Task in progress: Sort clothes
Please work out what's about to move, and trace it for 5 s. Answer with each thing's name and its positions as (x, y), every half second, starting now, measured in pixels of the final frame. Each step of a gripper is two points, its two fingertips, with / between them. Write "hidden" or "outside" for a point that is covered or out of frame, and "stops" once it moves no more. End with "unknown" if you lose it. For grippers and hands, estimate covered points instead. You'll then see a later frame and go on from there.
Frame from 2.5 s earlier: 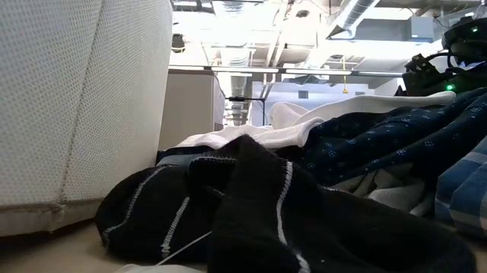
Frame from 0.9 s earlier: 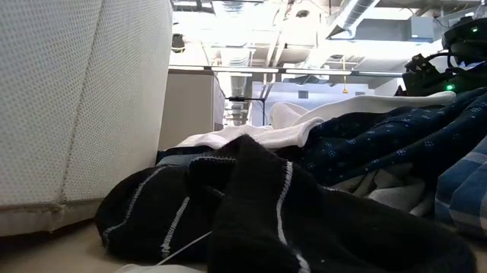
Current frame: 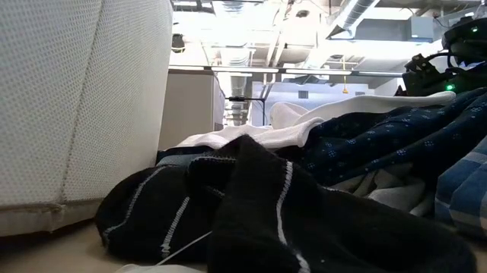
robot's left gripper: (76, 56)/(41, 77) (76, 56)/(41, 77) (84, 57)/(52, 77) (85, 57)/(53, 77) (85, 57)/(53, 77) (85, 57)/(53, 77) (85, 57)/(53, 77) (85, 57)/(53, 77) (85, 61)/(48, 73) (87, 70)/(45, 63) (97, 53)/(59, 39)
robot's right gripper: (370, 113)/(373, 116) (370, 113)/(373, 116) (370, 113)/(373, 116) (370, 113)/(373, 116) (370, 113)/(373, 116) (370, 113)/(373, 116) (370, 113)/(373, 116) (370, 113)/(373, 116) (370, 113)/(373, 116) (370, 113)/(373, 116) (365, 92)/(367, 97)

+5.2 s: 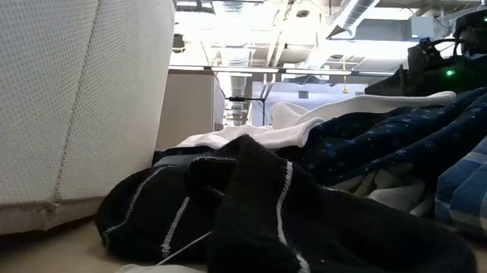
pink garment: hidden hidden hidden hidden hidden hidden hidden hidden hidden (293, 121) (304, 63)
robot's left gripper: (97, 51)/(59, 36) (109, 50)/(79, 35) (113, 0)/outside outside outside outside outside outside outside outside outside
robot's right gripper: (364, 89)/(366, 93) (363, 65)/(364, 77) (368, 40)/(365, 56) (374, 0)/(367, 20) (320, 23)/(322, 35) (301, 98)/(309, 102) (289, 142)/(300, 143) (294, 183)/(304, 180) (295, 180)/(299, 179) (290, 114)/(293, 115) (286, 41)/(287, 45)

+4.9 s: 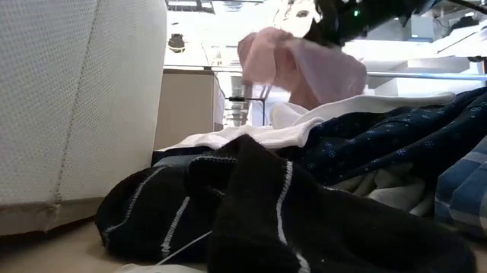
pink garment: (304, 70) (310, 17) (308, 9) (267, 9) (281, 9) (272, 10) (262, 11) (262, 12) (265, 16) (256, 19) (172, 15)
robot's right gripper: (287, 50)/(289, 54) outside outside outside outside outside outside outside outside outside outside

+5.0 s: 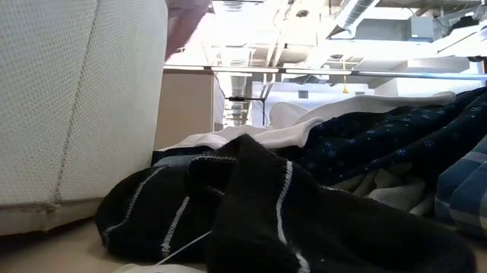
pink garment: (172, 15) (165, 27) (165, 23) (167, 59) (171, 67) hidden hidden hidden hidden hidden hidden
robot's left gripper: outside outside outside/(164, 1) (156, 63)/(160, 65) (146, 47)/(152, 43) outside outside outside outside outside outside
robot's right gripper: outside (254, 0)/(253, 15) outside/(279, 17) outside/(304, 9) outside/(316, 3) outside outside outside outside outside outside

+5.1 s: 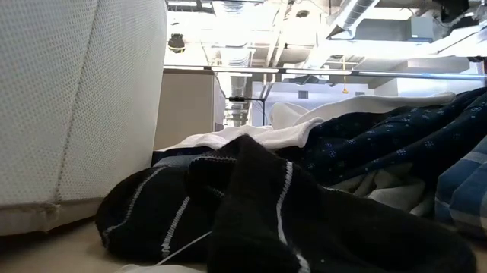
white sock: (350, 111) (350, 111) (350, 111) (349, 111) (344, 111) (334, 89) (295, 37) (255, 7) (237, 2) hidden hidden
robot's right gripper: outside outside (361, 23)/(334, 54) (329, 84)/(304, 104) (301, 116)/(291, 123) (298, 54)/(298, 54) outside outside outside outside outside

